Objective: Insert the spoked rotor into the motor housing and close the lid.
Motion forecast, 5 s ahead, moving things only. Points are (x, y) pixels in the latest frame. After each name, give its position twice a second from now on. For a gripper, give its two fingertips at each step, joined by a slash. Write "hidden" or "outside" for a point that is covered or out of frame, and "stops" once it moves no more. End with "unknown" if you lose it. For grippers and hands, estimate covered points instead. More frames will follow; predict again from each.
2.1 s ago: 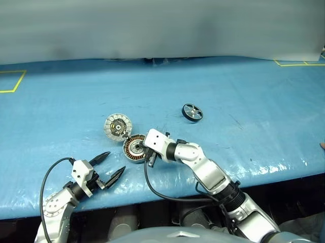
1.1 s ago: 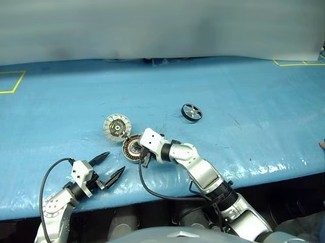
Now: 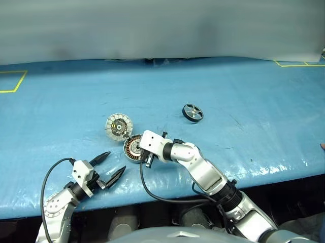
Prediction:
right gripper: (138, 148)/(145, 140) (141, 145)/(146, 140) (144, 142)/(145, 140) (141, 144)/(142, 142) (138, 146)/(140, 144) (137, 147)/(140, 144) (138, 146)/(139, 143) (157, 133)/(158, 131) (189, 114)/(191, 111) (195, 114)/(197, 111) (191, 116)/(193, 114)

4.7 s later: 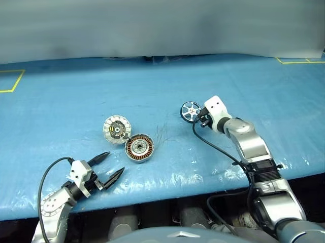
black spoked rotor: (191, 112) (184, 114) (178, 116) (159, 128) (146, 140) (144, 141) (142, 140) (140, 140) (138, 141) (137, 145) (137, 145)
left gripper: (110, 152)/(124, 167) (112, 152)/(126, 168) (114, 153)/(127, 169) (117, 153)/(129, 170) (118, 153)/(131, 171) (118, 153)/(131, 170) (118, 153)/(131, 170) (118, 153)/(131, 170) (117, 152)/(131, 170) (117, 153)/(131, 170) (110, 147)/(125, 162)
right gripper: (196, 114)/(197, 112) (188, 118)/(190, 116) (181, 121)/(183, 119) (163, 133)/(165, 130) (151, 143)/(153, 141) (149, 144)/(151, 142) (148, 142)/(149, 140) (146, 143)/(147, 140) (144, 144)/(145, 142) (141, 147)/(145, 138) (140, 146)/(142, 141)

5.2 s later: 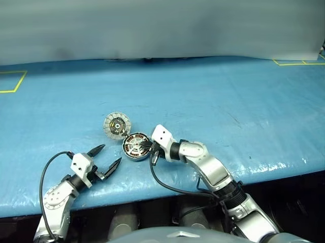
round silver motor lid: (117, 126) (117, 126) (117, 126) (123, 131) (136, 142) (138, 143) stops
left gripper: (105, 144)/(122, 157) (97, 130)/(111, 135) (103, 118)/(111, 123) (118, 120)/(122, 127) (136, 131)/(138, 134) (132, 135)/(134, 137) (117, 141)/(118, 143) (123, 153)/(124, 155) (123, 156)/(124, 157) (124, 160)/(126, 162) (124, 160)/(125, 161)
right gripper: (139, 145)/(141, 143) (136, 142)/(137, 140) (140, 137)/(141, 135) (145, 134)/(147, 132) (149, 132)/(150, 130) (150, 131)/(151, 129) (139, 141)/(143, 134) (132, 150)/(142, 129) (130, 151)/(139, 132) stops

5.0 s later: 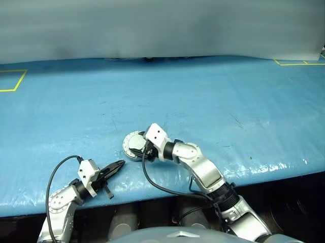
round motor housing: (137, 146) (136, 147) (136, 147) (135, 146) (135, 146) (134, 146) (134, 146) (133, 147) stops
round silver motor lid: (137, 144) (136, 145) (136, 145) (135, 144) (135, 144) (135, 144) (134, 144) (133, 145) stops
left gripper: (124, 160)/(125, 161) (123, 160)/(125, 161) (123, 159)/(124, 160) (122, 159)/(124, 160) (122, 158)/(124, 160) (122, 158)/(123, 160) (122, 158)/(123, 159) (117, 157)/(118, 159) (110, 157)/(112, 158) (106, 151)/(107, 153) (115, 149)/(116, 151)
right gripper: (129, 149)/(138, 133) (128, 149)/(137, 134) (126, 149)/(137, 134) (125, 148)/(136, 134) (126, 147)/(137, 133) (125, 147)/(136, 133) (124, 147)/(136, 133) (123, 149)/(134, 134) (122, 150)/(133, 135) (121, 152)/(133, 136) (122, 153)/(133, 136)

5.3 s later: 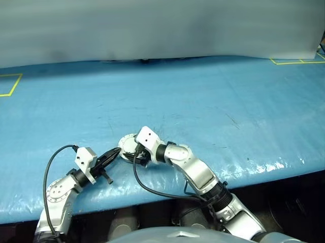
round motor housing: (133, 149) (133, 148) (132, 147) (131, 146) (133, 144) (134, 125) (132, 123) (127, 127) (126, 128) (120, 122) (111, 112)
round silver motor lid: (133, 147) (133, 147) (132, 146) (131, 145) (132, 143) (134, 124) (131, 122) (127, 126) (125, 127) (120, 121) (111, 111)
left gripper: (120, 147)/(121, 149) (120, 148)/(122, 150) (121, 150)/(122, 152) (121, 150)/(122, 152) (118, 147)/(120, 148) (116, 138)/(124, 136) (123, 134)/(129, 132) (127, 127)/(132, 122) (127, 126)/(131, 120) (122, 121)/(125, 114) (114, 111)/(114, 103)
right gripper: (123, 154)/(134, 136) (126, 150)/(139, 135) (132, 148)/(140, 144) (136, 148)/(140, 151) (140, 145)/(143, 149) (144, 126)/(147, 131) (142, 123)/(145, 128) (138, 126)/(141, 131) (137, 126)/(140, 130) (145, 118)/(149, 124) (154, 117)/(157, 123)

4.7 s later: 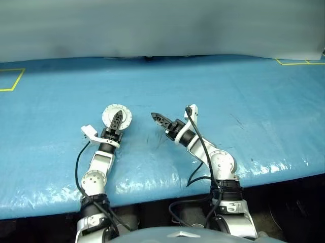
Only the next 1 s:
round motor housing: (117, 118) (107, 109) (101, 112)
round silver motor lid: (117, 117) (107, 107) (101, 109)
left gripper: (119, 117)/(121, 110) (110, 107)/(110, 98) (81, 121)/(79, 110)
right gripper: (151, 113)/(155, 120) (155, 119)/(158, 125) (153, 120)/(156, 126)

